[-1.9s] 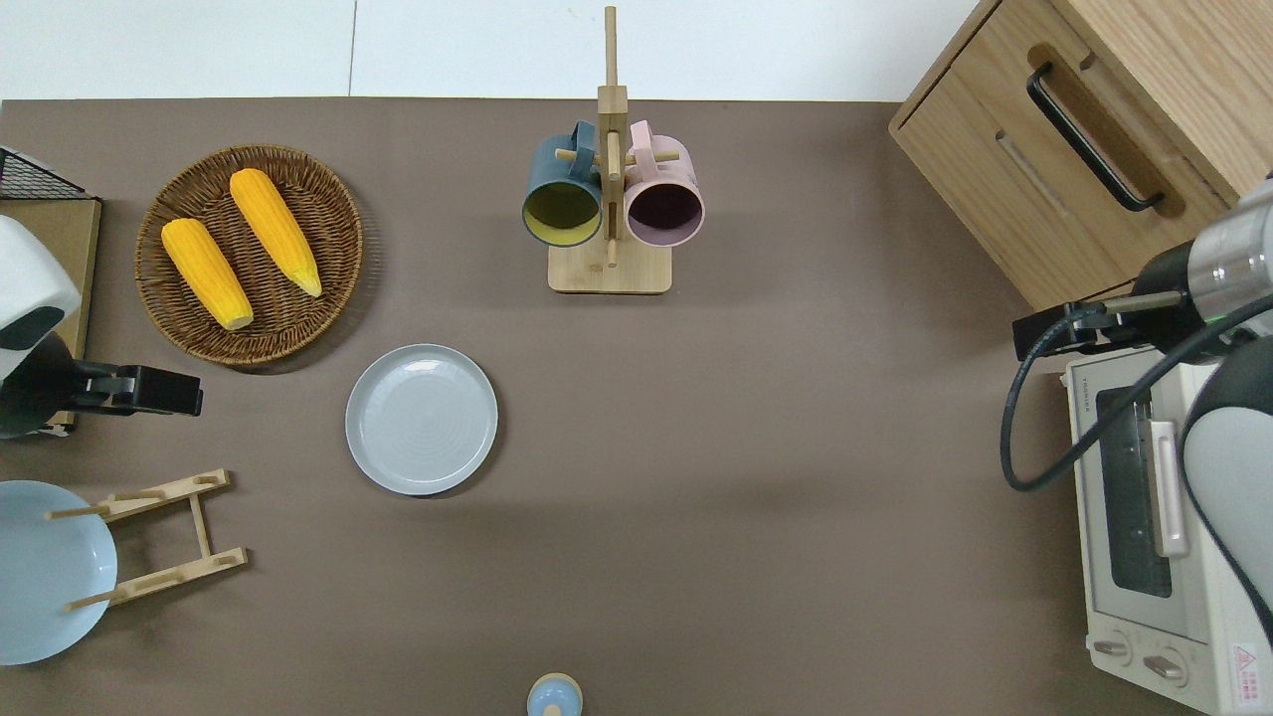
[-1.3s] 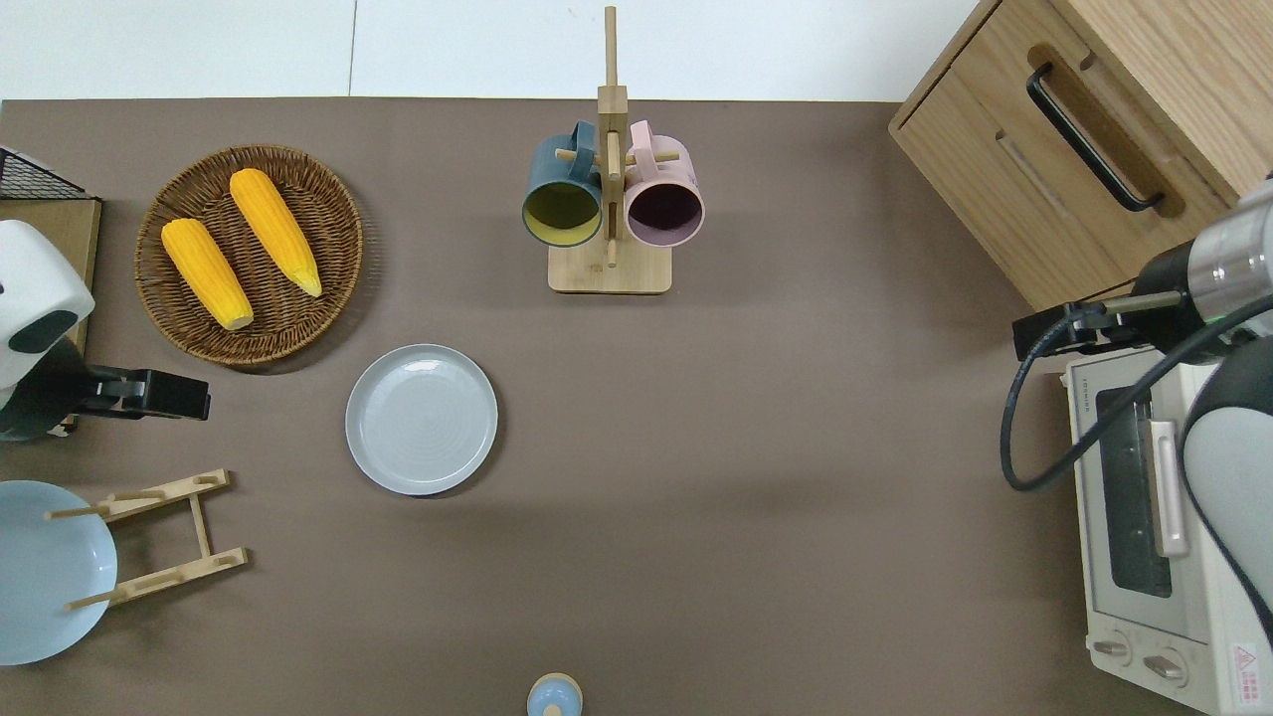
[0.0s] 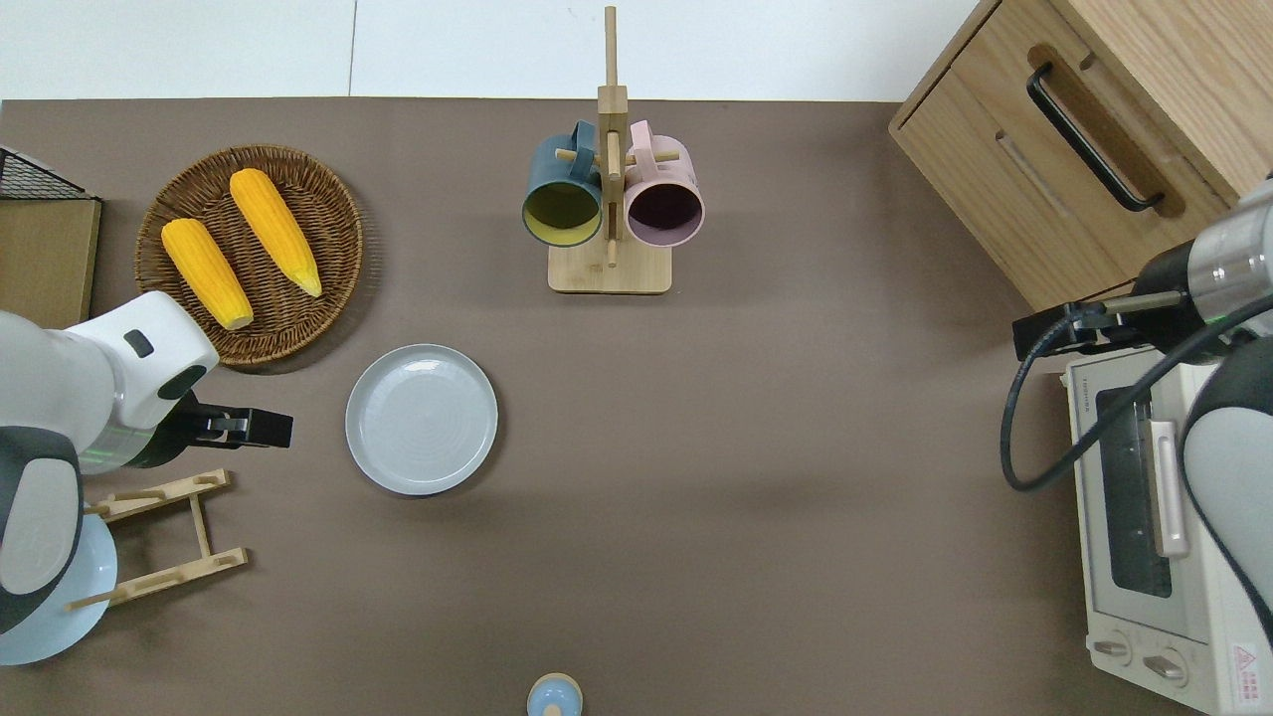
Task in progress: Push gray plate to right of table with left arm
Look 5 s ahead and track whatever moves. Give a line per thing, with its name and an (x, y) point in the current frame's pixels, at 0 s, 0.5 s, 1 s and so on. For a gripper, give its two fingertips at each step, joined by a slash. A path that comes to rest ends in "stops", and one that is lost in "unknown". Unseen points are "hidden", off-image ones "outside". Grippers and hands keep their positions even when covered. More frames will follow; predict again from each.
robot's left gripper: (281, 442)/(190, 440) (303, 440)/(218, 439) (325, 434)/(244, 435) (344, 434)/(268, 435) (360, 444)/(288, 446) (374, 447)/(305, 451) (381, 447)/(313, 453) (384, 447)/(319, 453) (368, 446)/(340, 448) (361, 442)/(357, 442) (364, 439)/(363, 439)

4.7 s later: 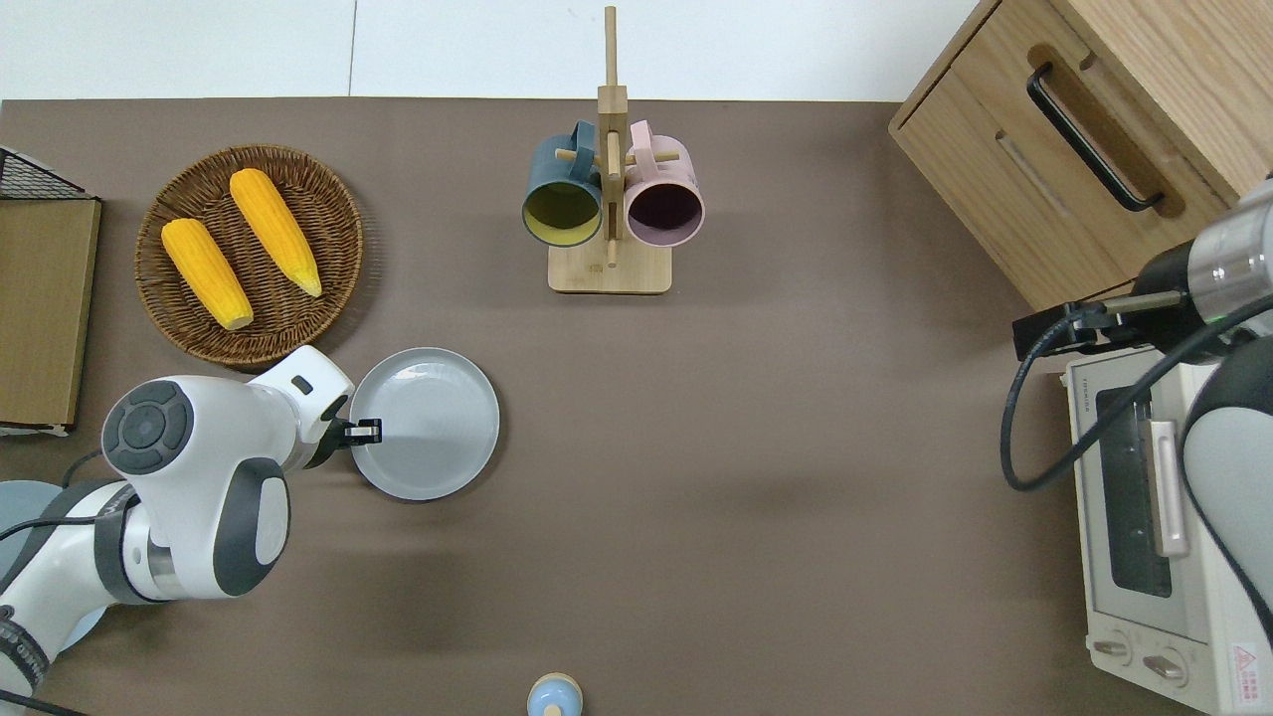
gray plate: (424, 424) (456, 429) (488, 435) (536, 444) (591, 453) (644, 465) (707, 477) (766, 481) (800, 484) stops
robot's left gripper: (361, 442)/(357, 442) (371, 440)/(370, 440) (412, 447)/(411, 447) (471, 458)/(470, 458) (521, 470)/(520, 470) (572, 484)/(571, 484) (640, 500)/(638, 501) (700, 502)/(698, 502) (731, 509)/(730, 509) (739, 507)/(727, 510) (767, 500)/(705, 518)

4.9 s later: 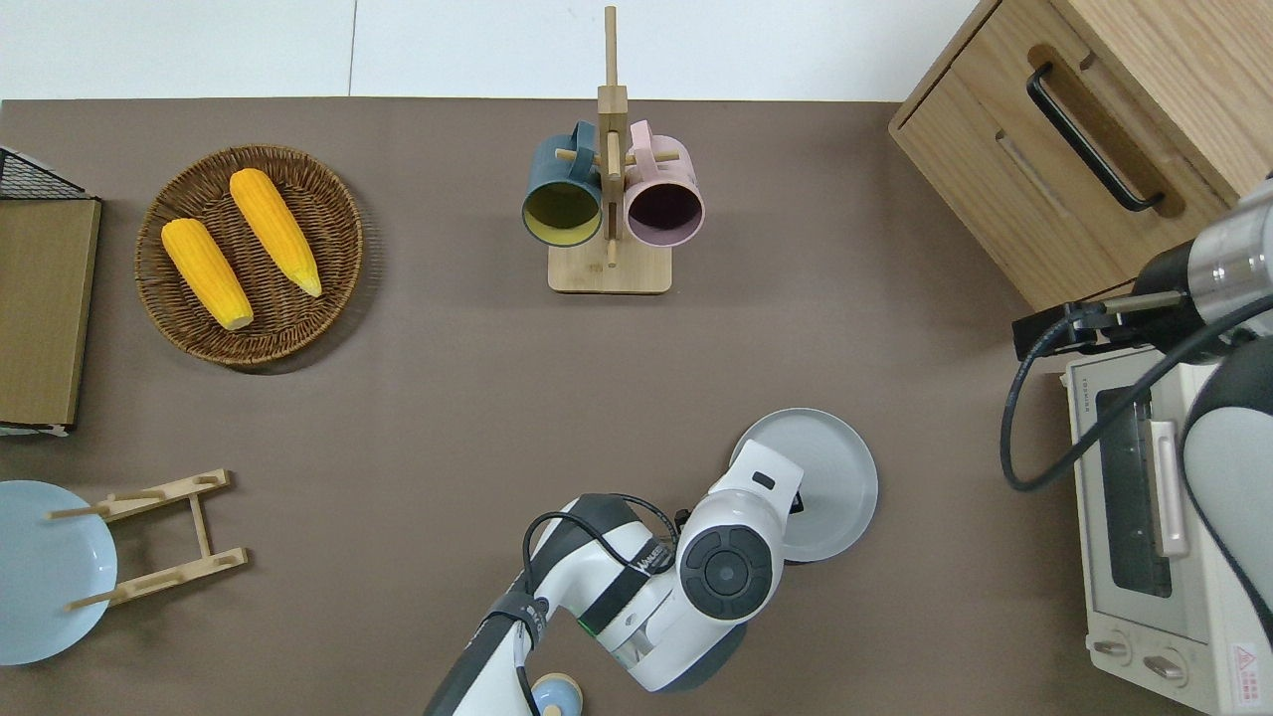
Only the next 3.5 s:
robot's left gripper: (763, 501)/(713, 515) (763, 500)/(697, 519) (720, 481)/(651, 495) (638, 462)/(565, 472) (537, 447)/(459, 453) (428, 446)/(346, 447) (325, 450)/(235, 446) (213, 447)/(117, 442)

